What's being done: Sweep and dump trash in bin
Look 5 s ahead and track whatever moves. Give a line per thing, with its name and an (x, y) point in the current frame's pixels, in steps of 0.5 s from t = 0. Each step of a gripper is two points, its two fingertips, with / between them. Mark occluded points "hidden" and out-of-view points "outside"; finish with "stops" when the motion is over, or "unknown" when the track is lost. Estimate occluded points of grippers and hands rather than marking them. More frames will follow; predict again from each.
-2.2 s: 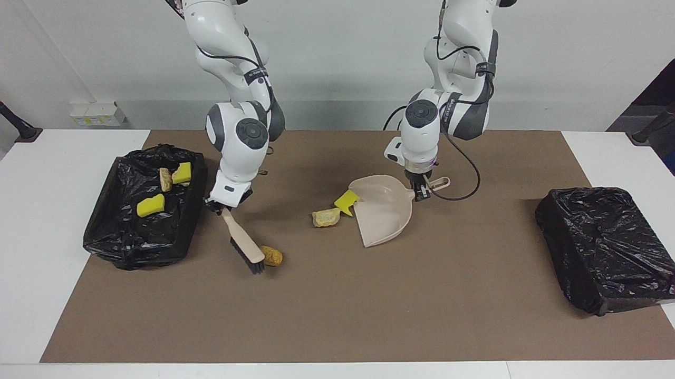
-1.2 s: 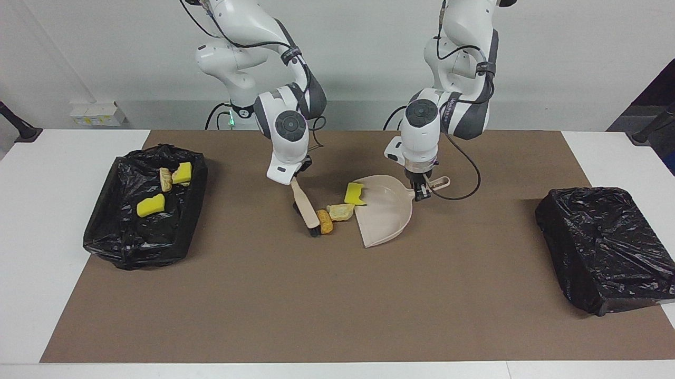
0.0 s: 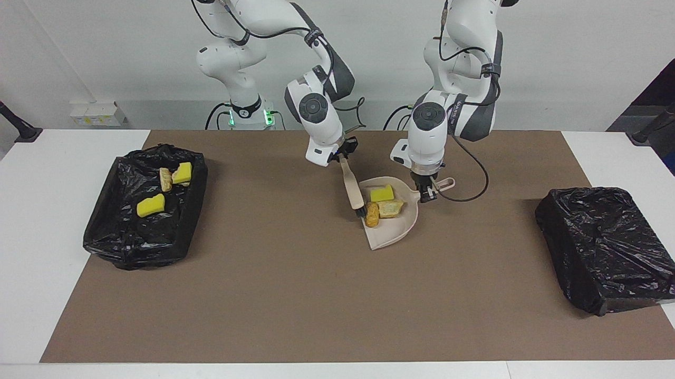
beige hand brush: (351, 185) (324, 185) (297, 185) (276, 182) (323, 160) (347, 155) (351, 159) (349, 163) stops
beige dustpan: (391, 210) (391, 210) (392, 210) (401, 213) (451, 219) (523, 217) (598, 217) (633, 221) (646, 226) (659, 226) (671, 223)
yellow sponge piece: (382, 194) (382, 194) (384, 194) (393, 196) (440, 202) (507, 199) (579, 198) (616, 203) (634, 207) (638, 207) (618, 208)
pale bread piece: (389, 208) (390, 209) (391, 210) (401, 212) (452, 217) (524, 214) (601, 212) (639, 217) (653, 223) (650, 225) (609, 224)
golden-brown nugget: (372, 215) (372, 214) (372, 214) (381, 215) (432, 221) (508, 220) (589, 221) (623, 225) (630, 229) (617, 236) (592, 244)
robot's left gripper: (420, 194)/(424, 202) (420, 194)/(424, 202) (422, 197)/(425, 205) (434, 203)/(437, 211) (480, 204)/(486, 213) (552, 197)/(561, 205) (631, 187)/(643, 195) (669, 201)/outside outside outside outside
robot's right gripper: (339, 161)/(346, 158) (325, 157)/(332, 154) (286, 158)/(294, 157) (272, 151)/(280, 151) (316, 130)/(324, 130) (347, 128)/(354, 128) (347, 133)/(354, 133) (342, 143)/(349, 143) stops

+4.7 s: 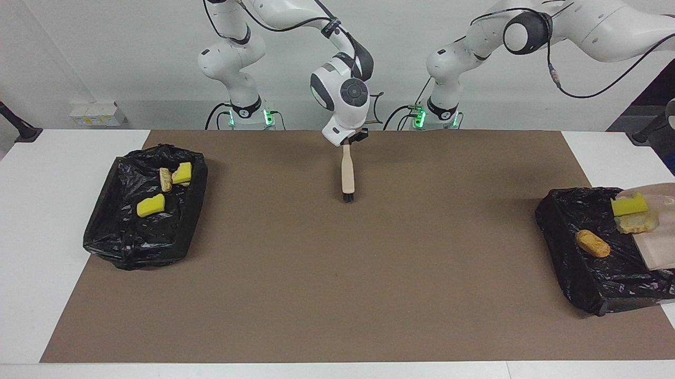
beige dustpan: (667, 224) (674, 221) (642, 216) (572, 230) (474, 241) (410, 243) (374, 240) (362, 238) (355, 245) stops
yellow sponge piece: (629, 204) (609, 210) hidden (609, 211) stops
pale bread piece: (637, 222) (586, 225) (584, 225) hidden (584, 225) stops
robot's left gripper: outside outside outside (618, 212)/(624, 222) (508, 222)/(514, 231) (425, 209)/(434, 215) (380, 206)/(390, 209) (354, 208)/(365, 208) (349, 215)/(360, 215) (359, 214)/(389, 213) (454, 202)/(490, 204)
robot's right gripper: (343, 143)/(350, 143) (342, 143)/(350, 143) (336, 142)/(359, 141) (323, 150)/(350, 150) (277, 165)/(307, 168) (213, 178)/(247, 180) (164, 149)/(203, 150) (146, 121)/(188, 123) (150, 121)/(190, 121) stops

